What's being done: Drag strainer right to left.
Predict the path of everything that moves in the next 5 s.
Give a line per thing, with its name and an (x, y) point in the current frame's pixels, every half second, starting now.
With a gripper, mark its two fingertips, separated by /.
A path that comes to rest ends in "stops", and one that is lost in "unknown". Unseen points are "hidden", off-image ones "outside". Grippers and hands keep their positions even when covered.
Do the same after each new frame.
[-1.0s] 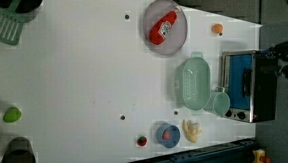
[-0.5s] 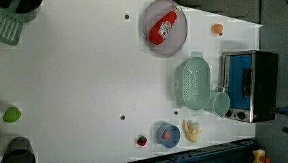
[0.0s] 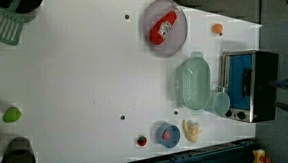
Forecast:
green oval strainer: (192, 84) (192, 84) (192, 84) (192, 85) (188, 86) (179, 87) (166, 91) (152, 93) (138, 89) (124, 87) (108, 88)
black robot gripper: (269, 83)/(275, 104) (201, 84)/(208, 103) (187, 78)/(192, 97) (184, 79)/(186, 98) (179, 80)/(180, 100) (169, 80)/(170, 101) (154, 83)/(156, 105) (136, 81)/(136, 103) (121, 79)/(121, 101) (105, 76)/(105, 100) (87, 80)/(89, 104)

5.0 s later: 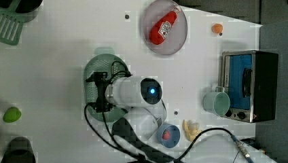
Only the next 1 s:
black robot gripper: (86, 81)/(88, 104) (109, 88)/(113, 111) (179, 65)/(187, 90)

